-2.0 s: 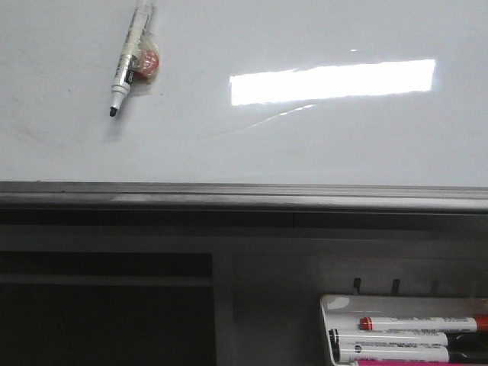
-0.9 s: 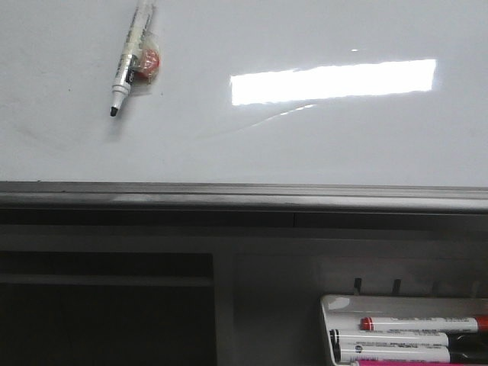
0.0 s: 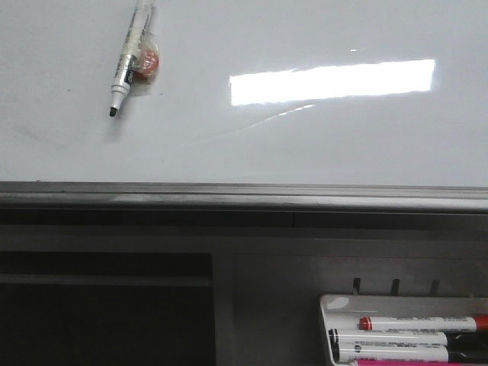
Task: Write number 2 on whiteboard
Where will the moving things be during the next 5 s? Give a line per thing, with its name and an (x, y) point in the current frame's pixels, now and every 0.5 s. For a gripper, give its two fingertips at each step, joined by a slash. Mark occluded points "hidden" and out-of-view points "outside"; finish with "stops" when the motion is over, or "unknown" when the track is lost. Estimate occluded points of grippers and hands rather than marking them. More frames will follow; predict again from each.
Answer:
black marker with taped red magnet: (133, 53) (133, 53) (133, 53) (133, 53) (134, 53) (136, 53) hidden hidden hidden hidden (272, 20)
left gripper: outside outside outside (146, 61)/(101, 70) (143, 83)/(111, 86) (143, 89)/(116, 87) outside outside outside outside outside

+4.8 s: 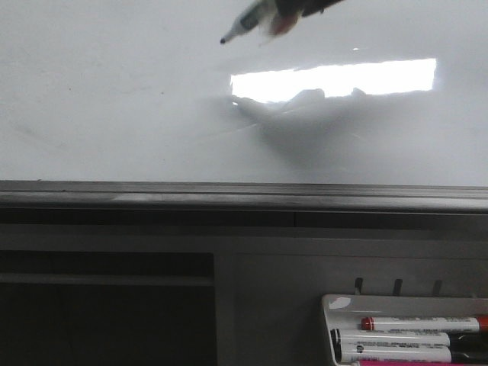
black marker with taped red magnet: (276, 5) (267, 43) (302, 63) (338, 83) (374, 102) hidden hidden hidden hidden hidden hidden
right gripper: (284, 11)/(273, 0) (265, 52)/(261, 37) (300, 71)/(296, 55) (334, 90)/(330, 74) (368, 109)/(365, 93) outside outside outside outside outside outside

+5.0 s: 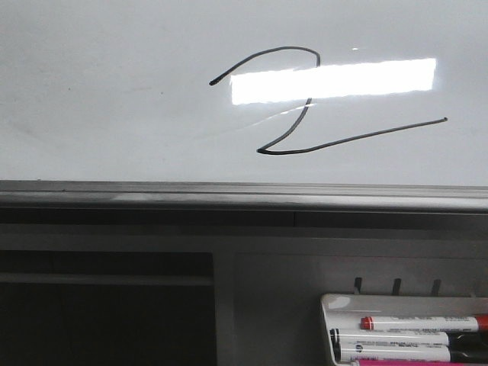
black marker with taped red magnet: hidden hidden hidden (145, 27) (168, 39) (178, 35) (184, 54) (187, 66) stops
left gripper: outside outside outside (167, 71)/(143, 75) (192, 82)/(171, 87) (204, 77)/(169, 85) (209, 71)/(162, 83) (212, 67)/(158, 82) outside outside outside

